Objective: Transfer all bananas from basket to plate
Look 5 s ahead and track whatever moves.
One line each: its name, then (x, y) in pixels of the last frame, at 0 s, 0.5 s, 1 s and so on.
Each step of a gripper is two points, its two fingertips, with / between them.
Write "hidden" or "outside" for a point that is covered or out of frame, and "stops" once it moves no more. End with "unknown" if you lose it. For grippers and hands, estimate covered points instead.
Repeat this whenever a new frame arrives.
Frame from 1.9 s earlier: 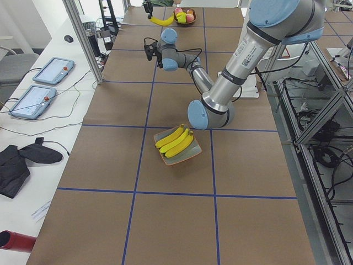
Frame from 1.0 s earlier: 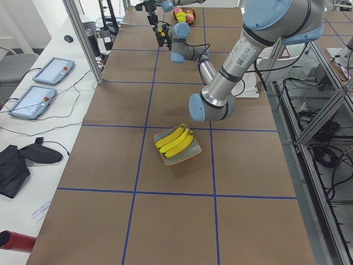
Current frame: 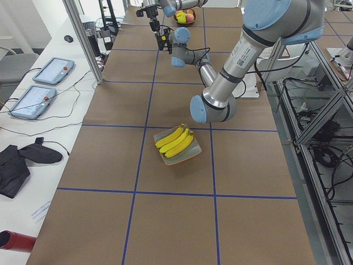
yellow banana: (166, 38) (167, 39) (167, 41) (168, 42) (168, 42) (168, 42) (168, 42) (167, 42) (166, 44) (164, 45) (157, 57)
robot's left gripper: (167, 49)/(164, 36) (167, 51)/(165, 37) (169, 53)/(166, 39) (172, 52)/(169, 39) (172, 51)/(169, 38) (172, 51)/(169, 38) (172, 50)/(169, 39) (171, 48)/(169, 42) (171, 48)/(169, 43) (170, 48)/(169, 43) (163, 56)/(162, 51)

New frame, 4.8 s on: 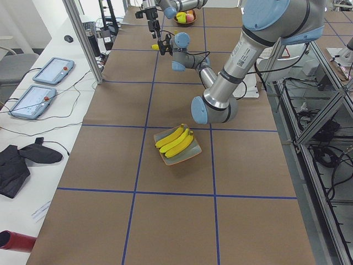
yellow banana: (163, 46) (148, 69) (140, 96) (144, 130) (153, 135) (163, 140) (172, 145) (173, 145) (173, 146) (174, 147) (177, 148)
robot's left gripper: (168, 50)/(166, 45) (155, 70)/(153, 64) (145, 100)/(142, 94) (153, 132)/(148, 127) (165, 145)/(160, 140) (176, 148)/(171, 143) (180, 147)/(175, 142) (182, 145)/(177, 141) (183, 145)/(178, 141) stops
robot's right gripper: (155, 39)/(159, 37) (151, 34)/(155, 33) (148, 33)/(153, 32) stops

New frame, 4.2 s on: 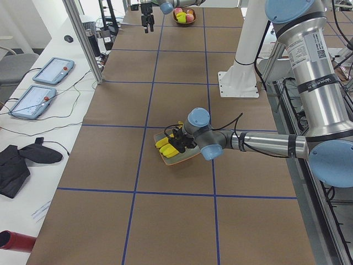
robot's left gripper: (183, 146)/(178, 142) (183, 147)/(178, 142) (184, 147)/(177, 141) (183, 145)/(176, 138) (179, 128)/(167, 117) (158, 112)/(147, 100) (133, 117)/(128, 104) (119, 135)/(121, 120) (119, 162)/(124, 144) (132, 185)/(136, 165) (138, 199)/(143, 179)
robot's right gripper: (147, 34)/(152, 32) (147, 34)/(152, 32) (147, 34)/(152, 32) (147, 34)/(152, 32) (147, 34)/(152, 32) (146, 31)/(149, 28) (144, 22)/(146, 18) (149, 12)/(149, 7) (158, 5)/(159, 1) (166, 6)/(167, 2) (168, 4)/(169, 1)

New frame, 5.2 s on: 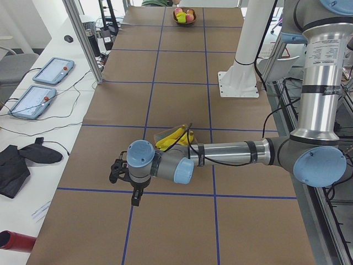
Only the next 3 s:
robot's left gripper: (137, 200)/(143, 181) (137, 200)/(142, 180) (138, 195)/(144, 175) (141, 192)/(146, 172) stops
robot's right gripper: (168, 4)/(170, 0) outside outside outside outside stops

